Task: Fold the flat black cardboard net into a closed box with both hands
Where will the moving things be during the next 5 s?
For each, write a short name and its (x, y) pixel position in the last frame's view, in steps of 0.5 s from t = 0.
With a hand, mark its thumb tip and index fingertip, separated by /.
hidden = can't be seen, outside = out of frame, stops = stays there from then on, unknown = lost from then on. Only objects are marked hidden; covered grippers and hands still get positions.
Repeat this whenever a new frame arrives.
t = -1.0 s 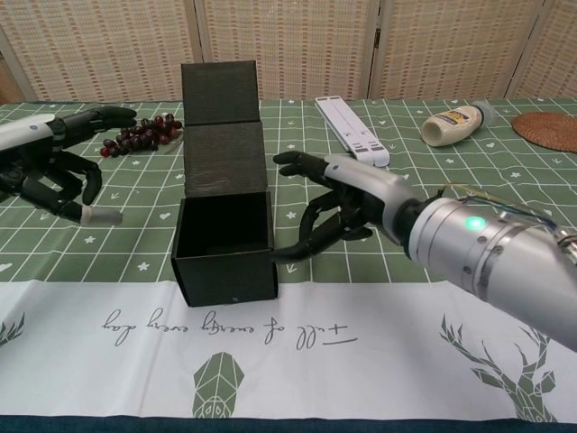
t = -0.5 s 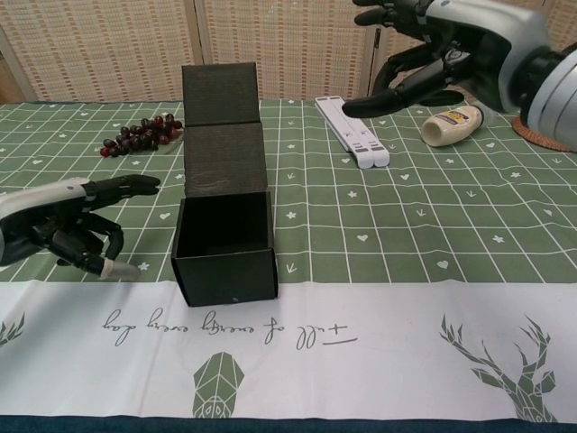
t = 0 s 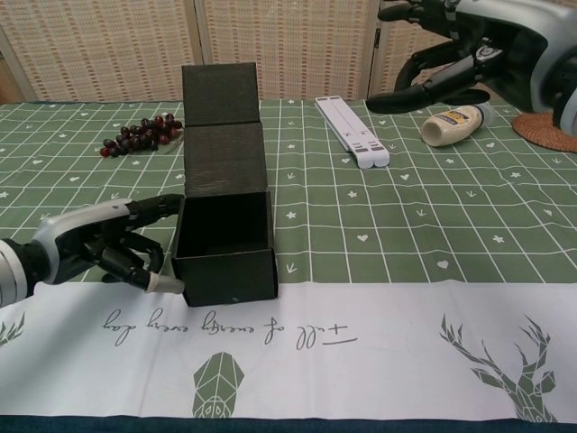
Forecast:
black cardboard box: (225, 193) (227, 191) (226, 181) (221, 164) (220, 147) (236, 148) (243, 171) (241, 218) (232, 221) (222, 222) (220, 227)
left robot hand: (182, 287)/(187, 199) (200, 282)/(197, 203) (197, 267)/(192, 192) (188, 249)/(183, 175) (173, 243)/(177, 160) (183, 259)/(193, 170) (196, 268)/(205, 181) (201, 262)/(202, 182) (199, 249)/(193, 173) (173, 243)/(173, 162) (132, 222)/(142, 138)
right robot hand: (368, 105)/(378, 14) (381, 111)/(392, 5) (375, 137)/(385, 42) (357, 159)/(368, 77) (304, 158)/(310, 88) (273, 143)/(269, 82) (242, 131)/(245, 70) (207, 151)/(217, 74) (208, 183)/(194, 93) (217, 204)/(185, 110) (230, 226)/(183, 136)

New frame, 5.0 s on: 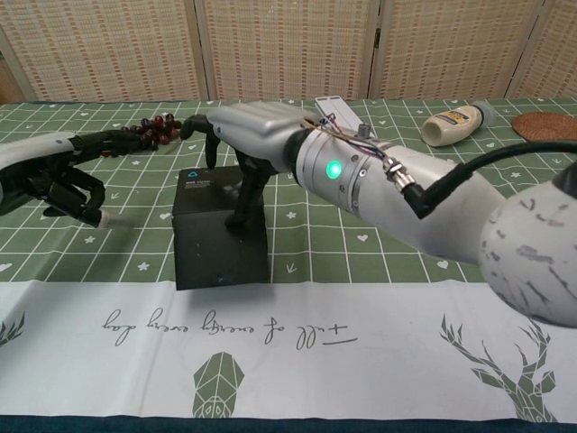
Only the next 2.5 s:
black cardboard box: (220, 227) (222, 219) (224, 216) (229, 214) (234, 214) (234, 214)
left robot hand: (132, 222)/(142, 138) (124, 221)/(136, 133) (122, 211)/(132, 121) (93, 198)/(104, 110) (51, 186)/(66, 102) outside
right robot hand: (230, 226)/(183, 136) (249, 231)/(200, 165) (255, 228)/(213, 176) (310, 197)/(277, 153) (463, 161)/(443, 117) (575, 171)/(564, 129)

